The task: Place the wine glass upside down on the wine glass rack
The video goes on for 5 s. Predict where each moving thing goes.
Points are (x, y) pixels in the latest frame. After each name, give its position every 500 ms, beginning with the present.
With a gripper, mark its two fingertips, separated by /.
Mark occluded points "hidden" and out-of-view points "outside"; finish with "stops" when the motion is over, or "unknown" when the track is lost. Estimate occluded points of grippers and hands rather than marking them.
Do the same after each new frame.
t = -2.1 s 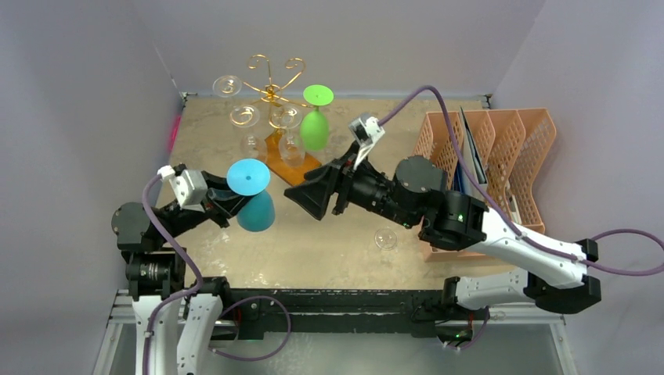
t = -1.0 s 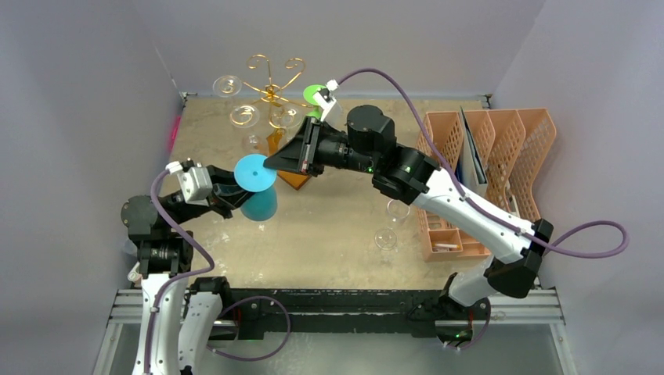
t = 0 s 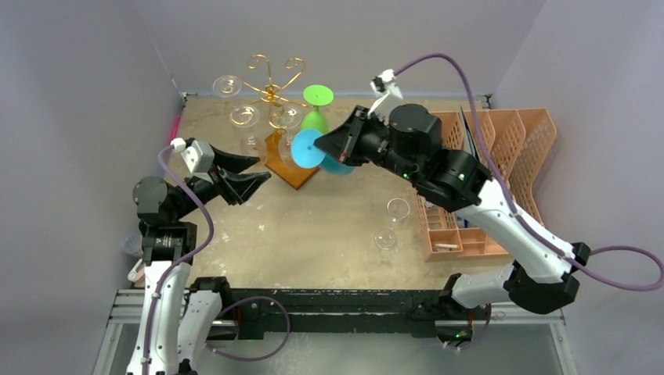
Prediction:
blue wine glass: (321, 152) (339, 91) (319, 52) (297, 40) (285, 45) (282, 59) (282, 69) (289, 75) (297, 72) (305, 71) (310, 69)
robot's left gripper: (260, 158)/(269, 171) (246, 152)/(258, 160) stops
robot's right gripper: (317, 140)/(317, 140) (337, 82)/(337, 82) (297, 56)/(297, 56) (288, 38)/(288, 38) (276, 43)/(276, 43) (278, 54)/(278, 54) (277, 60)/(277, 60) (284, 65)/(284, 65) (294, 60)/(294, 60) (301, 65)/(301, 65) (307, 57)/(307, 57)

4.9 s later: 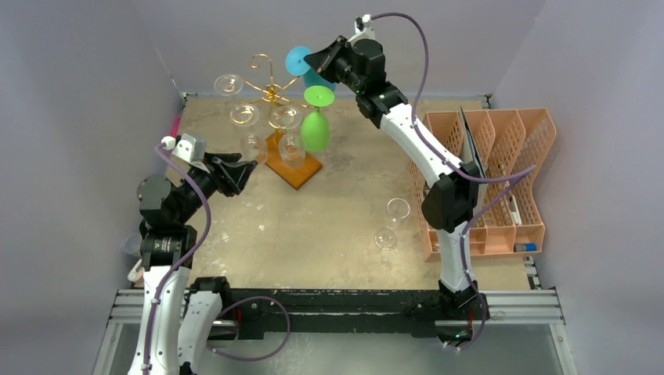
blue wine glass: (311, 70) (307, 72) (303, 78) (300, 83) stops
clear champagne flute: (393, 222) (393, 222) (393, 222) (393, 222) (393, 222) (393, 222) (393, 222) (393, 222) (386, 220) (366, 210) (329, 212)
robot's left gripper: (242, 153)/(255, 160) (242, 153)/(255, 160) (242, 153)/(255, 160) (240, 153)/(255, 159) (238, 152)/(253, 159) (231, 153)/(249, 159) (230, 153)/(248, 158) (229, 153)/(246, 157) (231, 154)/(248, 159) (214, 164)/(233, 156) (240, 217)/(249, 194)
robot's right gripper: (307, 57)/(307, 57) (307, 55)/(307, 55) (305, 52)/(314, 60) (305, 52)/(320, 63) (337, 71)/(355, 77) (380, 157)/(396, 158) (380, 200)/(393, 196) (381, 209)/(388, 207) (383, 212)/(383, 212) (363, 200)/(363, 200) (324, 204)/(324, 204)

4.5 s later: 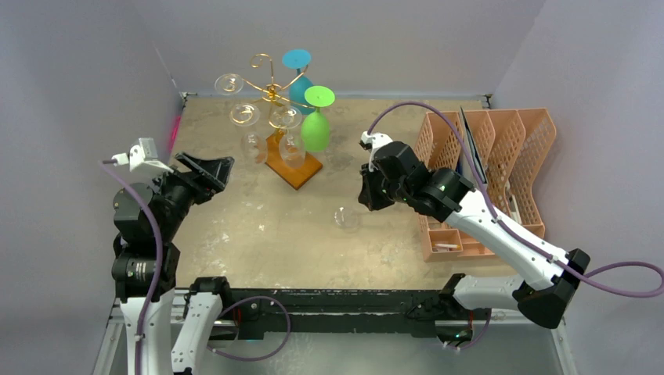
clear champagne flute: (364, 209) (326, 213) (293, 217) (278, 225) (275, 227) (273, 229) (267, 223) (253, 217) (246, 212) (247, 194) (248, 186)
robot's left gripper: (213, 167)/(231, 158) (243, 220)/(251, 196) (268, 240)/(268, 212) (272, 236)/(271, 216) (272, 230)/(271, 221) (271, 228)/(271, 224) (268, 219)/(268, 215) (248, 189)/(249, 187) (258, 187)/(260, 190) (262, 178)/(264, 181) (264, 171)/(266, 175)
robot's right gripper: (361, 198)/(361, 198) (321, 206)/(321, 206) (288, 224)/(288, 224) (275, 231)/(275, 231) (273, 234)/(273, 234) (272, 237)/(272, 237) (275, 243)/(282, 226) (295, 235)/(306, 208) (265, 224)/(281, 197) (275, 153)/(293, 148) (256, 161)/(266, 165)

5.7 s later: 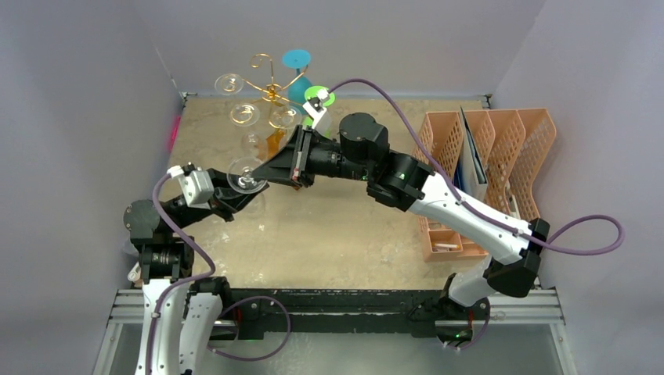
clear champagne flute: (247, 190) (262, 174) (271, 176) (269, 182) (255, 188) (240, 194) (208, 154) (197, 109) (195, 71) (220, 60) (230, 61)
robot's left gripper: (265, 177)/(267, 181) (258, 174)/(266, 184) (261, 192)/(268, 191) (267, 175)/(268, 172) (270, 176)/(270, 175) (249, 180)/(250, 179) (215, 147)/(217, 146) (210, 92)/(211, 91) (195, 53)/(197, 52) (221, 46)/(222, 45) (230, 46)/(230, 45)
robot's right gripper: (255, 172)/(255, 172) (266, 162)/(266, 162) (274, 169)/(274, 169) (279, 170)/(279, 170) (278, 176)/(279, 176) (284, 166)/(300, 171) (313, 166)/(327, 171) (321, 170)/(335, 173) (322, 173)/(337, 175) stops

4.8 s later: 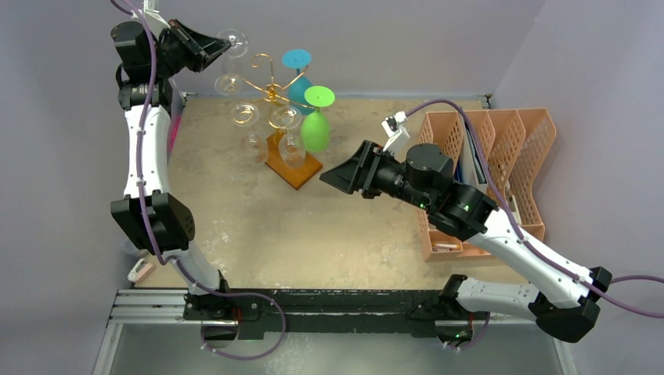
clear champagne flute: (228, 58) (231, 64) (251, 74) (260, 71) (261, 64) (255, 70) (252, 75) (259, 79) stops
robot's left gripper: (228, 42)/(228, 41) (233, 50)/(233, 48) (249, 60)/(250, 59) (257, 56)/(257, 55) (256, 45)/(256, 44) (248, 49)/(248, 48) (244, 57)/(245, 56) (236, 49)/(238, 46) (209, 63)/(221, 53) (180, 130)/(206, 119) (160, 187)/(191, 175)
robot's right gripper: (322, 175)/(336, 178) (322, 175)/(337, 178) (322, 173)/(337, 175) (321, 173)/(335, 176) (319, 173)/(334, 176) (320, 172)/(334, 175) (319, 172)/(333, 175) (319, 172)/(333, 175) (329, 172)/(348, 175) (377, 167)/(411, 166) (434, 154)/(472, 153)

